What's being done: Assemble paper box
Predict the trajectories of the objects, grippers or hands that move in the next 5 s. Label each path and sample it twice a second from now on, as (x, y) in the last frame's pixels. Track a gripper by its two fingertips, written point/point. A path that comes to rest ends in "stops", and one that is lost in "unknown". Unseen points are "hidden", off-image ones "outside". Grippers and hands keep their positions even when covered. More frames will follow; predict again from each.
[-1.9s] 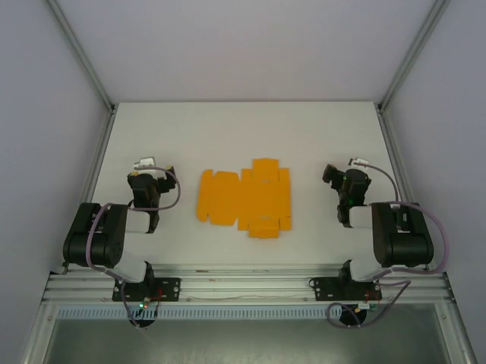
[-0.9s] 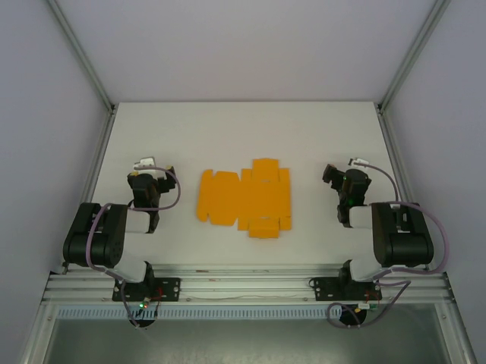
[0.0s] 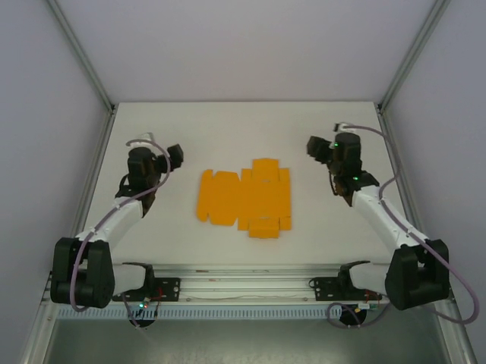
orange paper box: (246, 198) (246, 198) (246, 194) (249, 179) (255, 157) (256, 149) (255, 148) (252, 152) (251, 172) (249, 192) (247, 205)
robot's left gripper: (153, 150)/(178, 145) (191, 179)/(212, 176) (210, 187)/(225, 184) (224, 182)/(225, 182) (224, 151)/(225, 151) (222, 147)/(222, 147) (219, 149)/(219, 149) (218, 150)/(218, 150) (201, 156)/(218, 154) (196, 168)/(217, 164) (219, 147)/(236, 143)
robot's right gripper: (309, 141)/(327, 142) (271, 191)/(276, 191) (271, 191)/(277, 192) (271, 185)/(281, 187) (290, 157)/(305, 156) (291, 165)/(294, 163) (294, 166)/(297, 165) (295, 163)/(297, 162) (295, 162)/(295, 162) (280, 180)/(280, 180) (266, 173)/(266, 173)

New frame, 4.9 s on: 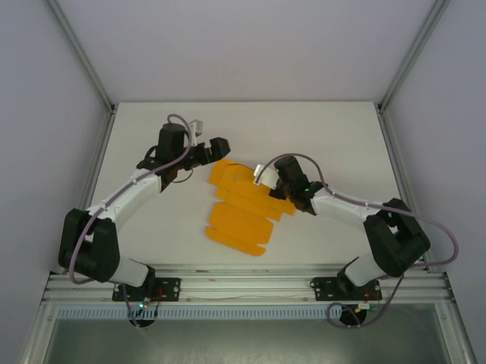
orange paper box: (248, 206) (247, 202) (246, 197) (246, 193) (245, 184) (244, 184) (242, 184) (243, 183) (244, 184) (245, 185) (249, 183)
robot's left gripper: (214, 151)/(232, 146) (232, 148)/(247, 145) (243, 159)/(253, 156) (250, 157)/(252, 156) (209, 163)/(229, 157) (193, 175)/(214, 169) (215, 170)/(227, 170) (226, 167)/(228, 167) (227, 169)/(228, 169) (215, 172)/(231, 171) (183, 159)/(204, 152)
robot's right gripper: (268, 177)/(268, 177) (268, 167)/(268, 167) (267, 167)/(267, 167) (268, 166)/(268, 166) (268, 163)/(268, 163) (268, 167)/(268, 166) (266, 166)/(266, 166) (266, 165)/(266, 165) (266, 167)/(266, 166) (264, 160)/(265, 160) (261, 157)/(261, 157)

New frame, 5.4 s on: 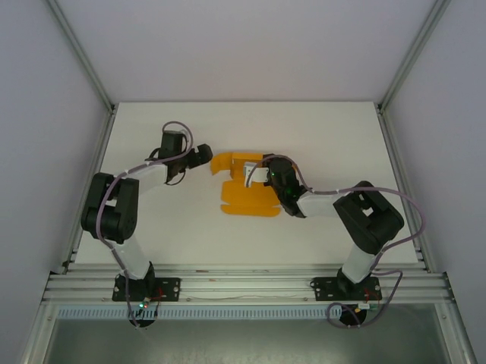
orange paper box: (252, 182) (253, 182) (254, 184) (252, 185) (250, 185) (248, 186) (248, 189) (250, 194) (251, 198) (252, 197) (250, 191)
robot's left gripper: (191, 157)/(211, 151) (217, 167)/(232, 167) (223, 171)/(236, 176) (231, 166)/(242, 172) (236, 161)/(239, 162) (238, 161)/(239, 161) (241, 170)/(241, 170) (245, 173)/(246, 174) (244, 172)/(248, 175) (247, 171)/(248, 172) (236, 166)/(237, 166)
robot's right gripper: (260, 156)/(260, 156) (261, 156)/(261, 156) (260, 158)/(260, 158) (260, 161)/(260, 161) (260, 161)/(260, 160) (261, 176)/(260, 163) (263, 162)/(279, 137) (248, 168)/(262, 150) (245, 176)/(258, 161) (246, 175)/(258, 160) (255, 165)/(273, 151)

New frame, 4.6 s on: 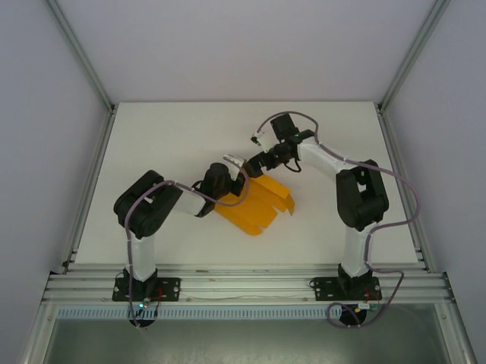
orange paper box: (252, 197) (250, 189) (248, 181) (246, 177) (246, 179) (246, 178) (246, 176) (245, 174) (243, 172) (240, 170) (242, 175)
robot's left gripper: (247, 171)/(248, 171) (232, 161)/(233, 162) (226, 161)/(227, 161) (228, 163)/(230, 163) (228, 161)/(229, 162) (228, 161)/(230, 161) (226, 160)/(228, 160) (225, 158)/(226, 158) (226, 156)/(227, 156) (222, 154)/(223, 154) (228, 158)/(229, 158)
robot's right gripper: (246, 174)/(258, 159) (262, 158)/(282, 143) (274, 170)/(297, 160) (280, 161)/(301, 156) (282, 156)/(303, 146) (267, 167)/(285, 156) (263, 158)/(287, 150) (282, 177)/(307, 169) (280, 177)/(304, 168) (272, 172)/(293, 163) (275, 181)/(291, 165)

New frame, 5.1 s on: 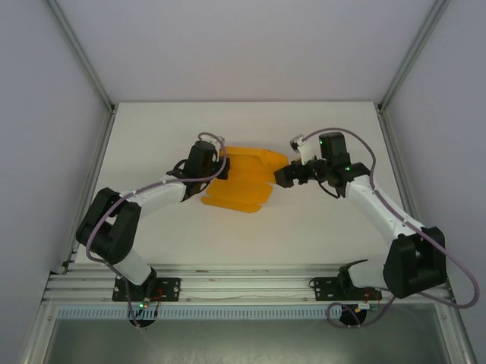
robot's left gripper: (229, 160)/(231, 160) (234, 159)/(235, 160) (241, 157)/(242, 158) (233, 150)/(234, 150) (231, 149)/(232, 150) (233, 149)/(234, 150) (232, 150)/(233, 150) (237, 152)/(238, 153) (233, 151)/(234, 151) stops
robot's right gripper: (273, 177)/(286, 162) (273, 177)/(275, 172) (272, 179)/(272, 177) (281, 188)/(295, 167) (278, 172)/(296, 155) (270, 168)/(289, 151) (280, 184)/(298, 166) (269, 173)/(286, 156) (265, 165)/(286, 149) (288, 163)/(312, 148) (278, 165)/(285, 156)

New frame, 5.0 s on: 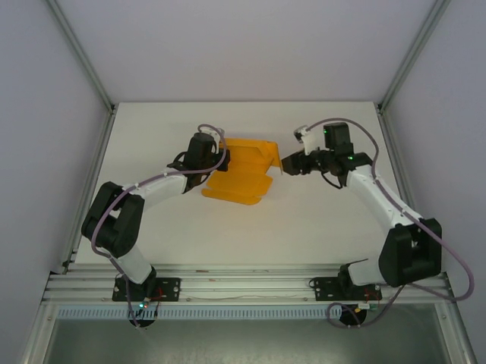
orange paper box: (241, 169) (239, 171) (240, 169) (240, 169) (239, 170) (243, 167) (246, 164) (246, 162) (245, 165) (236, 181) (232, 204)
robot's left gripper: (230, 151)/(231, 152) (229, 152)/(231, 152) (227, 152)/(229, 152) (228, 152)/(229, 152) (228, 152)/(230, 153) (226, 151)/(227, 151) (228, 152)/(229, 153) (229, 148)/(231, 148) (226, 150)/(228, 150) (234, 147)/(235, 148) (237, 182)/(237, 184)
robot's right gripper: (278, 164)/(286, 156) (257, 169)/(264, 159) (270, 168)/(290, 151) (287, 160)/(299, 151) (265, 168)/(270, 160) (251, 163)/(259, 156) (261, 147)/(262, 146) (265, 140)/(266, 139) (249, 148)/(271, 138) (275, 143)/(303, 136) (298, 163)/(326, 162)

